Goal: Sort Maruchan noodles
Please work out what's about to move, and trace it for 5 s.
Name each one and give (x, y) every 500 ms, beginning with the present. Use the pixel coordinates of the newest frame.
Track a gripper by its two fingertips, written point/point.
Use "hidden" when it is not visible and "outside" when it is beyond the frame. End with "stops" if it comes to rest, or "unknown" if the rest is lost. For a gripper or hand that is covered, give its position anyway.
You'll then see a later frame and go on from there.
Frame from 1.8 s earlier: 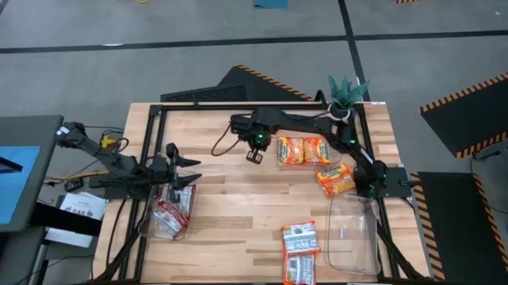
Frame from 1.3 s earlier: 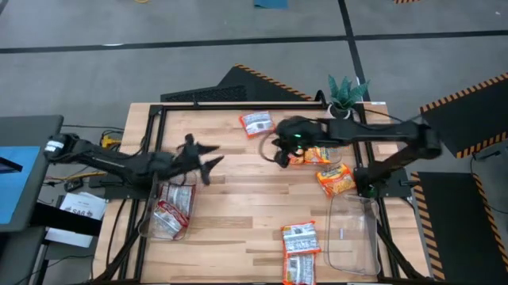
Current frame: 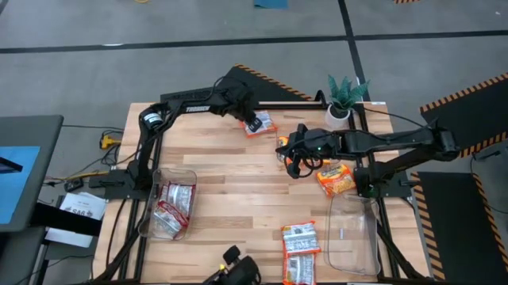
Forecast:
orange Maruchan noodle packet: (258, 123) (253, 147) (257, 185) (268, 207) (267, 206) (269, 206) (272, 205) (282, 193) (300, 164) (311, 140) (306, 148)
robot's left gripper: (255, 119)/(255, 119) (246, 147)/(246, 147) (250, 184)/(250, 184) (267, 193)/(267, 193) (247, 181)/(247, 181) (229, 176)/(229, 176) stops
robot's right gripper: (275, 151)/(275, 150) (275, 152)/(275, 151) (276, 153)/(276, 153) (275, 155)/(275, 154) (277, 189)/(277, 178) (273, 215)/(272, 201) (276, 218)/(276, 205) (278, 207)/(278, 206) (290, 170)/(290, 169) (317, 149)/(318, 148) (315, 156)/(320, 148)

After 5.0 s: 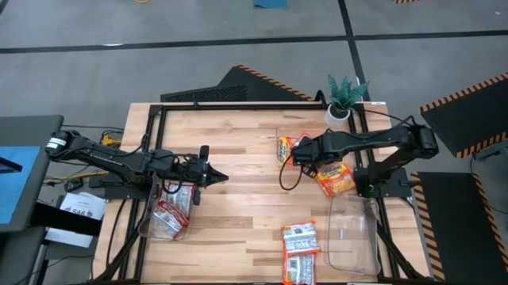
orange Maruchan noodle packet: (336, 180) (336, 180) (336, 180) (336, 180) (336, 180) (336, 185) (332, 201) (328, 216) (334, 224) (343, 230) (346, 233)
robot's right gripper: (315, 156)/(320, 148) (318, 190)/(323, 178) (334, 189)/(342, 180) (328, 185)/(338, 178) (331, 184)/(337, 180) (325, 182)/(325, 182) (298, 179)/(298, 179) (315, 214)/(315, 213) (348, 227)/(349, 225) (338, 219)/(340, 215) (289, 236)/(288, 230)

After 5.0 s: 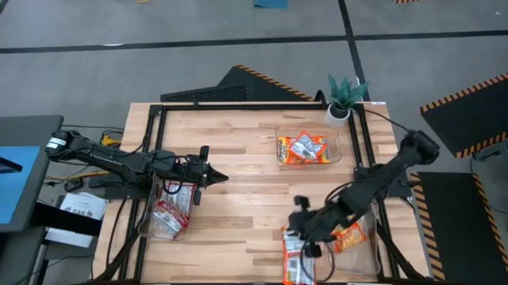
orange Maruchan noodle packet: (300, 237) (300, 237) (300, 237) (300, 237) (299, 236) (298, 232) (298, 231) (304, 225) (301, 221) (298, 224) (298, 224)
orange Maruchan noodle packet: (299, 270) (299, 270) (299, 270) (299, 270) hidden (299, 265) (299, 264) (299, 260) stops
robot's left gripper: (228, 178)/(228, 178) (229, 174)/(229, 174) (229, 182)/(229, 182) (236, 202)/(236, 202) (236, 207)/(236, 207) stops
robot's right gripper: (288, 237)/(287, 232) (291, 237)/(290, 232) (293, 262)/(292, 247) (299, 260)/(300, 244) (299, 261)/(298, 245) (292, 250)/(292, 239) (289, 248)/(290, 242) (291, 244)/(293, 232) (292, 236)/(292, 236) (289, 232)/(289, 232) (292, 235)/(294, 225)

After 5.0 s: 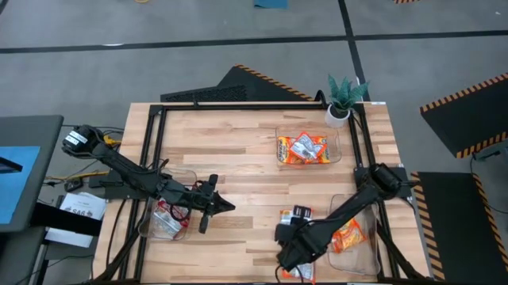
orange Maruchan noodle packet: (298, 224) (298, 224) (298, 224) (298, 224) (305, 220) (320, 213) (335, 217) (350, 221) stops
robot's right gripper: (291, 235)/(293, 225) (295, 235)/(297, 223) (293, 229)/(295, 218) (297, 221)/(297, 221) (294, 211)/(294, 211) (318, 215)/(318, 215) (356, 227)/(357, 225) (326, 249)/(331, 238) (296, 266)/(299, 254) stops

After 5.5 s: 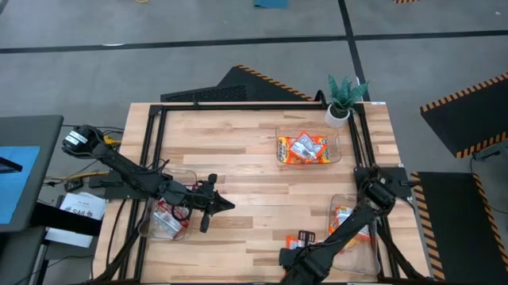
orange Maruchan noodle packet: (300, 259) (308, 248) (317, 236) (338, 242) (352, 243) (355, 239) stops
robot's left gripper: (235, 206)/(235, 206) (235, 206)/(235, 206) (235, 206)/(235, 206) (235, 206)/(235, 206) (235, 205)/(235, 205) (235, 206)/(235, 206) (234, 208)/(234, 208) (240, 194)/(240, 194) (226, 202)/(226, 202) (205, 193)/(205, 193) (195, 187)/(195, 187)
robot's right gripper: (300, 259)/(300, 256) (294, 242)/(294, 242) (311, 224)/(311, 224) (343, 246)/(343, 246) (359, 238)/(359, 236) (336, 242)/(340, 233) (303, 209)/(303, 208) (292, 201)/(292, 201) (295, 198)/(295, 197) (297, 200)/(297, 199) (304, 200)/(304, 199)

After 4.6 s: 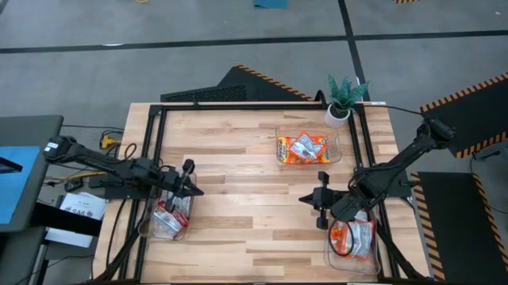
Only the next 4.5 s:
robot's left gripper: (204, 194)/(204, 194) (194, 186)/(194, 186) (197, 183)/(197, 183) (197, 183)/(197, 183) (197, 183)/(197, 183) (197, 184)/(197, 184) (197, 183)/(197, 183) (197, 183)/(197, 183) (199, 178)/(199, 178) (199, 178)/(199, 178)
robot's right gripper: (298, 200)/(298, 200) (304, 200)/(304, 200) (298, 193)/(298, 192) (314, 176)/(314, 176) (319, 184)/(318, 184) (317, 175)/(317, 175) (315, 167)/(315, 166) (315, 168)/(315, 166) stops

